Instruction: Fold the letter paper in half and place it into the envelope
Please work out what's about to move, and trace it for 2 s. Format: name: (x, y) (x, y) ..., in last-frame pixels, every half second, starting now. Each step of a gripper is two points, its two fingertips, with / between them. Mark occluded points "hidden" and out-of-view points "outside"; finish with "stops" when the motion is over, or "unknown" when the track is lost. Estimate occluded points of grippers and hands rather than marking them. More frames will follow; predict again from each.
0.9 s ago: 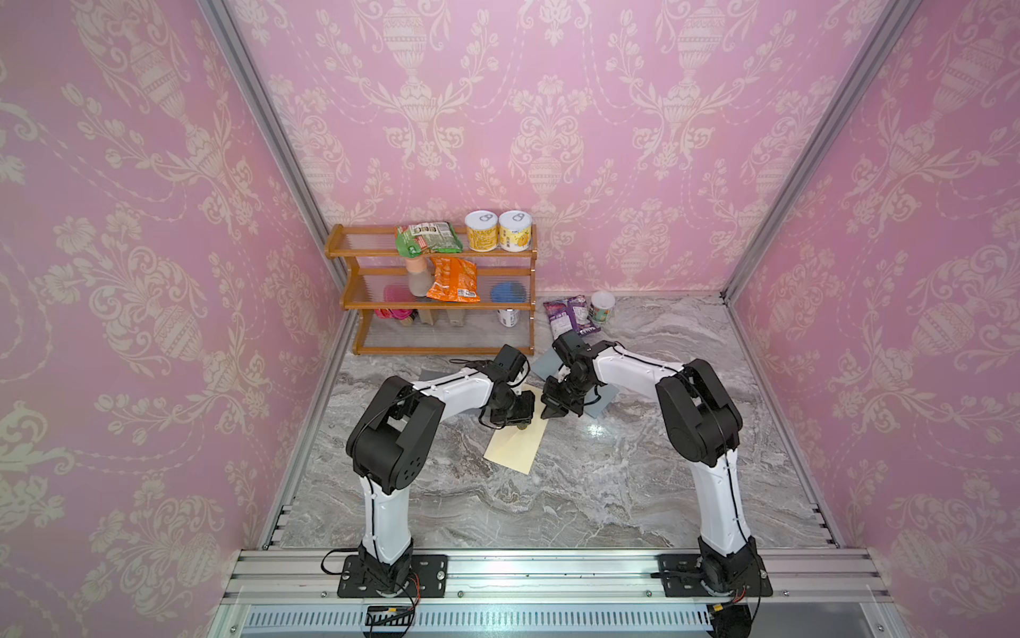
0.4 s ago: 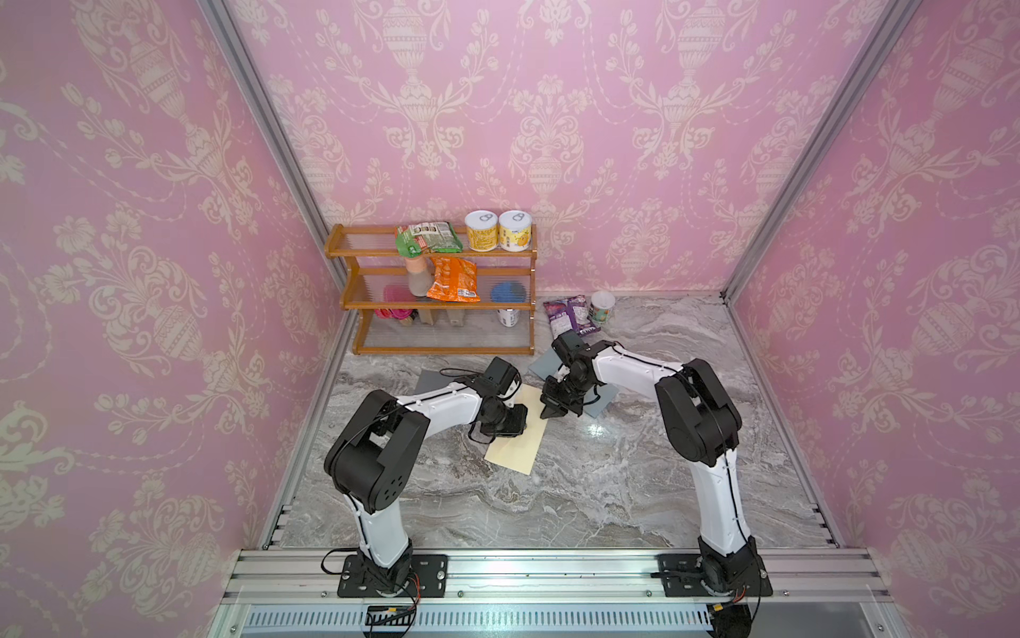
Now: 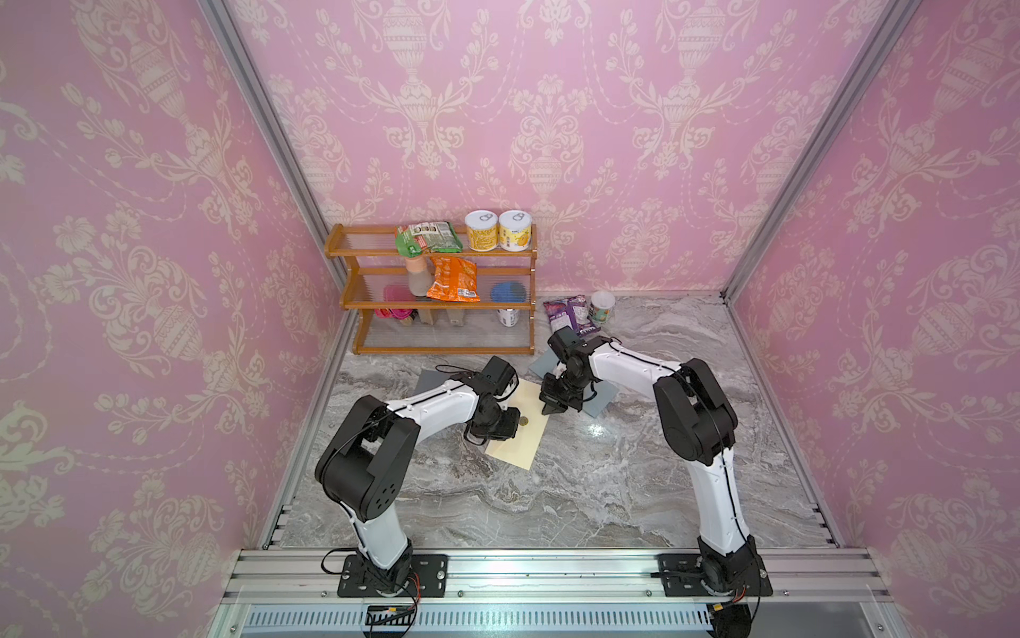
robot's left gripper: (509, 436)/(509, 436) (453, 367)/(484, 367) (391, 408)/(432, 400) (381, 399)/(419, 390) (388, 391)/(426, 386)
robot's right gripper: (544, 412)/(544, 412) (563, 359)/(598, 370) (642, 398)/(683, 399) (658, 382)/(698, 386) (651, 379)/(691, 382)

